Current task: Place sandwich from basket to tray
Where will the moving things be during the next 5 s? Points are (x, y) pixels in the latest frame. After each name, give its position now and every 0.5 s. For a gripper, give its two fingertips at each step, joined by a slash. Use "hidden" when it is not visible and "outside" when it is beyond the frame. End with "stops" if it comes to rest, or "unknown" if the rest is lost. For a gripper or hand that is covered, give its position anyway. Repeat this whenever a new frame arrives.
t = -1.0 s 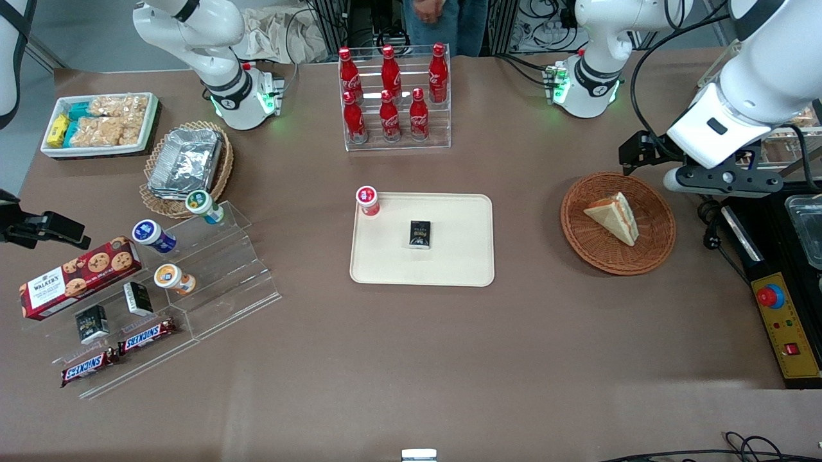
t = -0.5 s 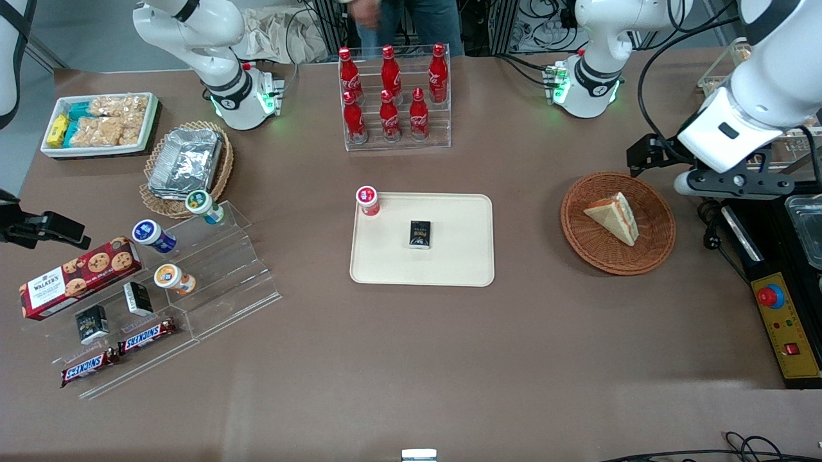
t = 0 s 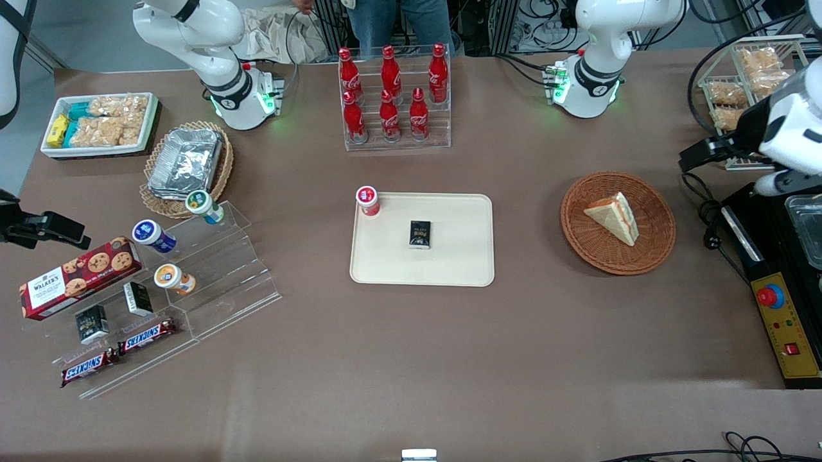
gripper: (682, 168)/(730, 155) (663, 152)/(700, 130) (643, 170)/(673, 148) (623, 200)/(649, 178) (612, 214)/(636, 193) (619, 207)/(644, 184) (638, 182)/(668, 158) (629, 194)/(659, 172) (609, 209)/(637, 190) (602, 215)/(628, 196) (607, 220)/(623, 206)

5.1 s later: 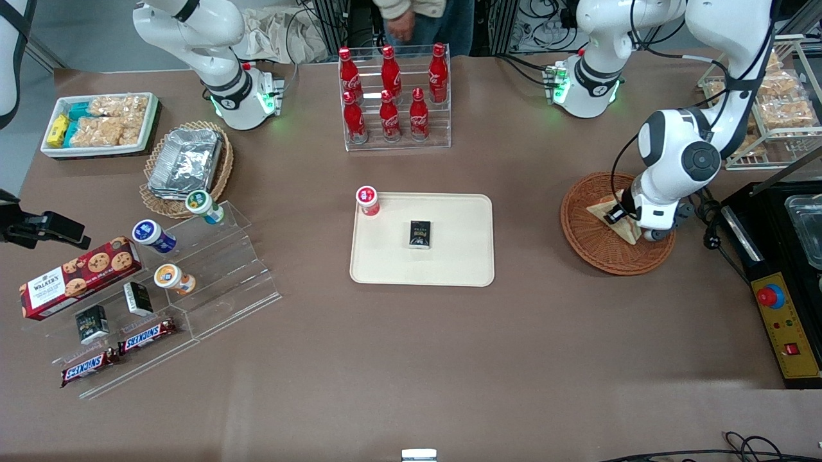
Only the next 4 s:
triangular sandwich: (618, 217) (622, 204) (576, 183) (505, 189) (477, 214) (478, 233) stops
gripper: (608, 219)/(622, 208) (617, 202)/(629, 195) (573, 170)/(584, 168) (497, 169)/(508, 171) (470, 202)/(479, 204) (476, 215)/(484, 217) (471, 214)/(489, 218) (461, 217)/(494, 220) (482, 207)/(523, 211)

